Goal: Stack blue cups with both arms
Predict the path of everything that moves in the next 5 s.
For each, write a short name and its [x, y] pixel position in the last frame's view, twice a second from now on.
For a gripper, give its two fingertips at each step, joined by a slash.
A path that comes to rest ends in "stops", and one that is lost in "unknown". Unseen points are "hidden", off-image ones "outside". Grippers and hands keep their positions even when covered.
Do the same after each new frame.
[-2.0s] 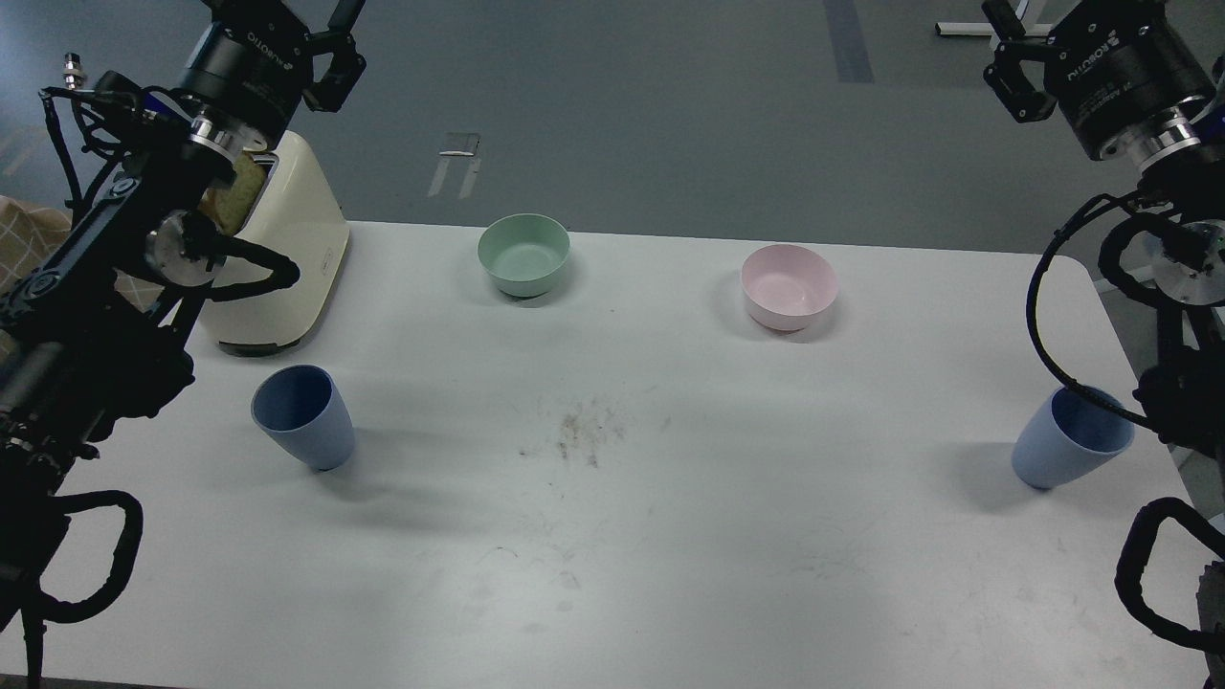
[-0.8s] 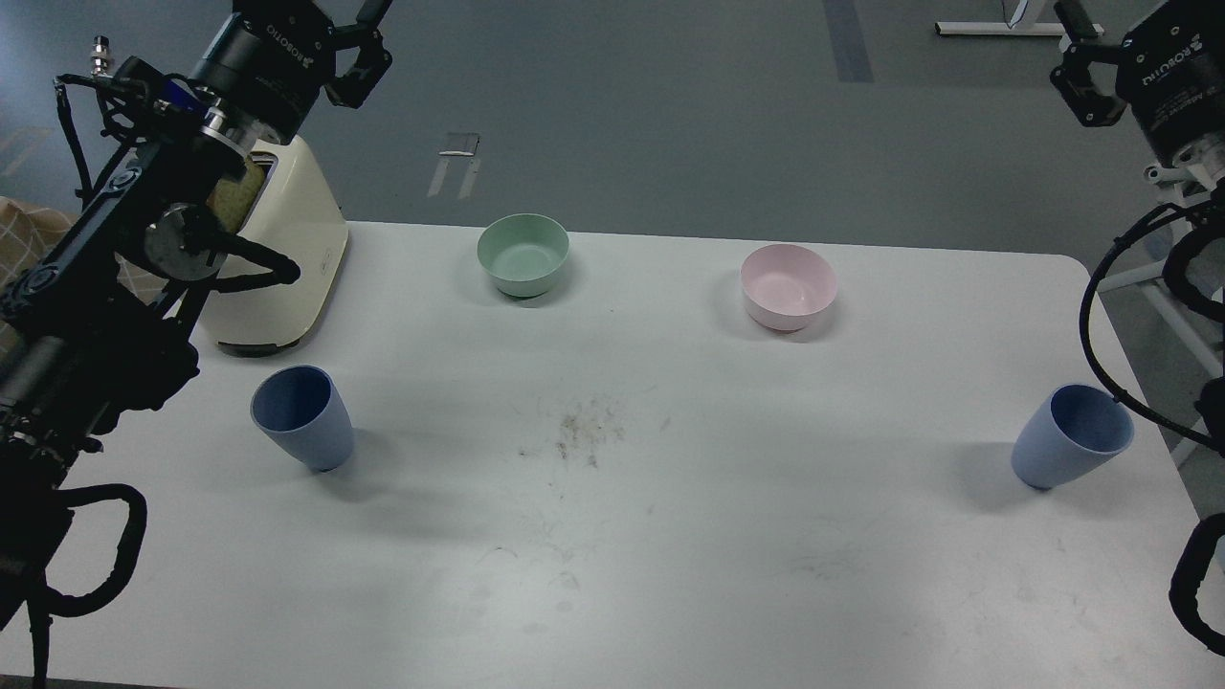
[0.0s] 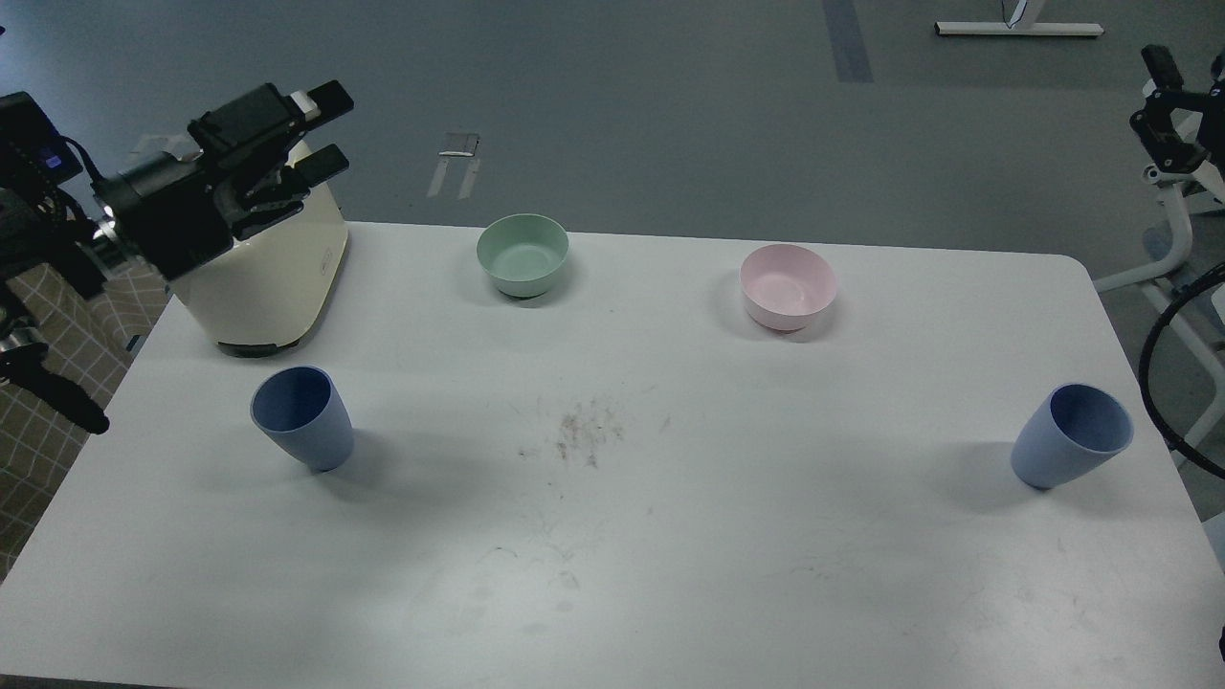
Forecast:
blue cup: [304, 417] [304, 417] [304, 417] [304, 417] [307, 417] [319, 414] [428, 331] [577, 332] [624, 381] stops
robot's left gripper: [343, 111]/[336, 162] [346, 252]/[292, 246] [333, 337]/[274, 309] [306, 362]/[257, 337] [303, 385]/[269, 368] [293, 386]/[293, 386] [362, 273]/[362, 273] [581, 284]/[581, 284] [611, 351]/[611, 351] [630, 366]/[591, 323] [622, 143]/[581, 164]
robot's right gripper: outside/[1163, 36] outside/[1160, 50] outside/[1146, 88] outside/[1144, 102] outside/[1145, 99] outside/[1145, 100] outside/[1182, 121] outside/[1223, 152] outside outside outside

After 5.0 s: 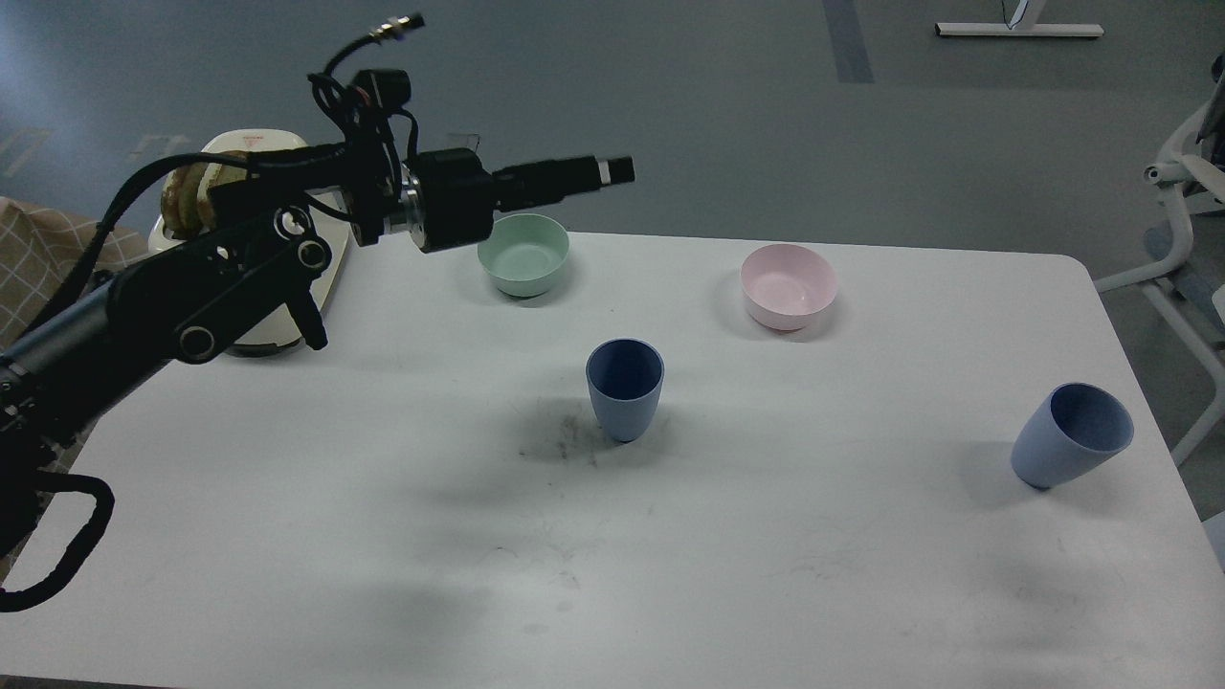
blue cup: [1070, 434] [1070, 434] [1070, 434] [1070, 434] [1072, 422] [1051, 309] [798, 158] [664, 285] [628, 334] [625, 353] [621, 357]
robot's left gripper: [618, 130]/[579, 155] outside outside/[254, 67] [176, 6]/[270, 75] [180, 5]/[273, 75] outside/[269, 65] outside/[277, 65] outside/[285, 69] stops
robot's right gripper: outside outside [1184, 289]/outside [1105, 401]/[1160, 413] [1107, 417]/[1107, 417] [1137, 276]/[1137, 276] [795, 140]/[795, 140] [664, 266]/[664, 266] [647, 297]/[647, 297] [623, 340]/[686, 296] [627, 237]/[698, 206]

